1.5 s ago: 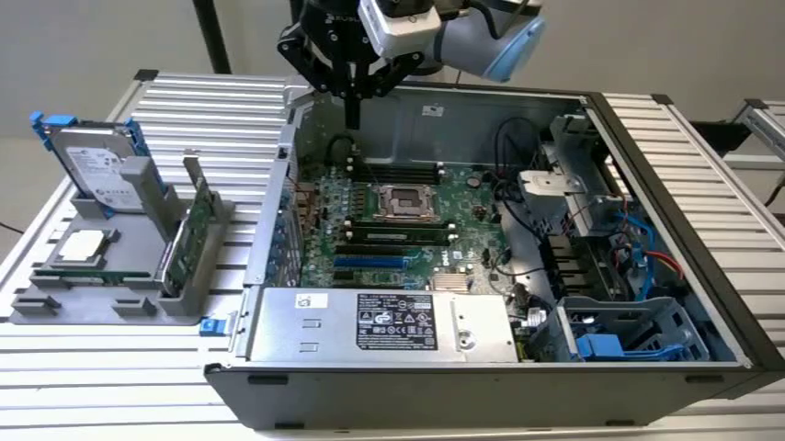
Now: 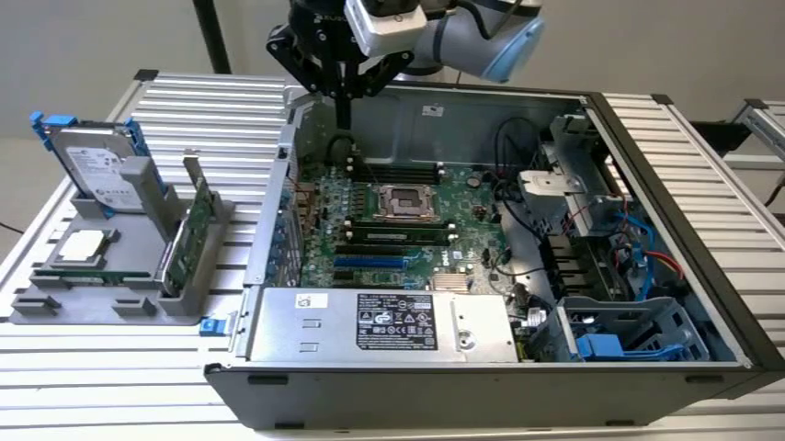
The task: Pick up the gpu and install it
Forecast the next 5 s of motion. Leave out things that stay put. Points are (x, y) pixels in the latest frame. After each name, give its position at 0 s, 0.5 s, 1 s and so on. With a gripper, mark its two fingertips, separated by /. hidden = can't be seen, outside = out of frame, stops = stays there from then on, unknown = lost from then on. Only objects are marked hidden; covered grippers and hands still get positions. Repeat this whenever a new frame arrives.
gripper: (344, 125)/(344, 125) (337, 124)/(337, 124) (329, 124)/(329, 124) (323, 124)/(323, 124) (316, 124)/(316, 124) (312, 124)/(312, 124) (306, 124)/(306, 124) (300, 123)/(300, 123) (293, 123)/(293, 123) (286, 123)/(286, 123) (279, 123)/(279, 123)

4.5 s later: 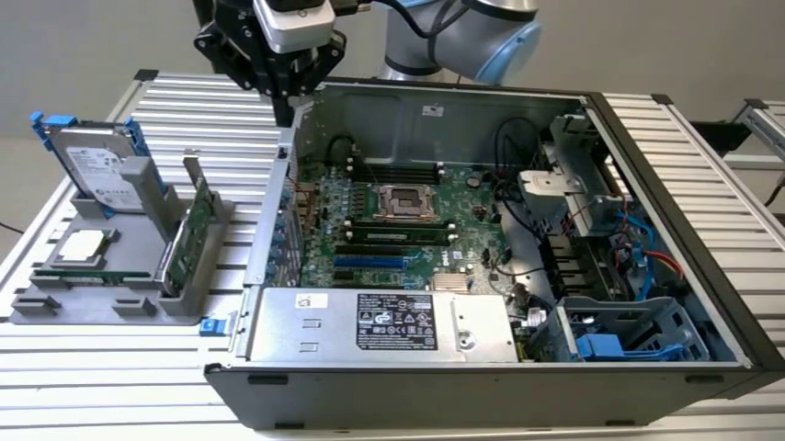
gripper: (286, 123)/(286, 123) (279, 123)/(279, 123) (272, 123)/(272, 123) (266, 123)/(266, 123) (260, 122)/(260, 122) (255, 122)/(255, 122) (249, 122)/(249, 122) (244, 122)/(244, 122) (240, 122)/(240, 122) (236, 122)/(236, 122) (229, 121)/(229, 121)

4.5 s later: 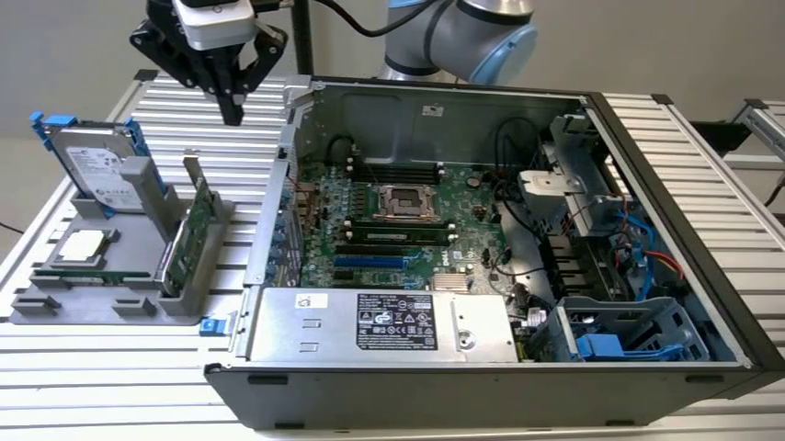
gripper: (236, 122)/(236, 122) (229, 121)/(229, 121) (222, 121)/(222, 121) (217, 121)/(217, 121) (216, 121)/(216, 121) (215, 121)/(215, 121) (213, 121)/(213, 121) (208, 121)/(208, 121) (202, 121)/(202, 121) (196, 120)/(196, 120) (191, 120)/(191, 120)

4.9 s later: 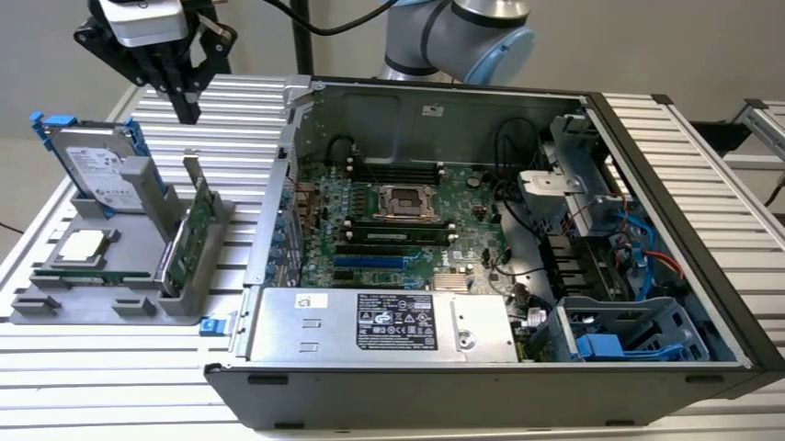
gripper: (192, 120)/(192, 120) (186, 120)/(186, 120) (181, 120)/(181, 120) (176, 120)/(176, 120) (171, 120)/(171, 120) (166, 120)/(166, 120) (162, 120)/(162, 120) (161, 120)/(161, 120) (161, 120)/(161, 120) (166, 119)/(155, 118) (200, 111)/(111, 106)

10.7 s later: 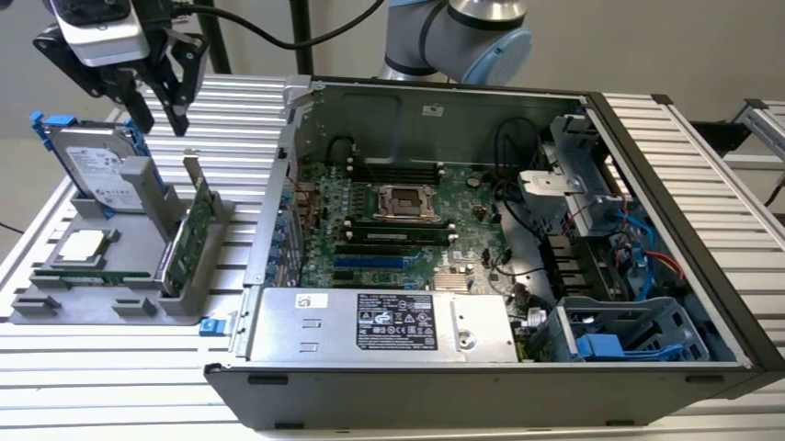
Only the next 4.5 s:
gripper: (204, 124)/(117, 119) (204, 125)/(117, 120) (205, 127)/(118, 122) (205, 129)/(120, 124) (206, 131)/(121, 127) (207, 134)/(122, 129) (207, 135)/(122, 131) stops

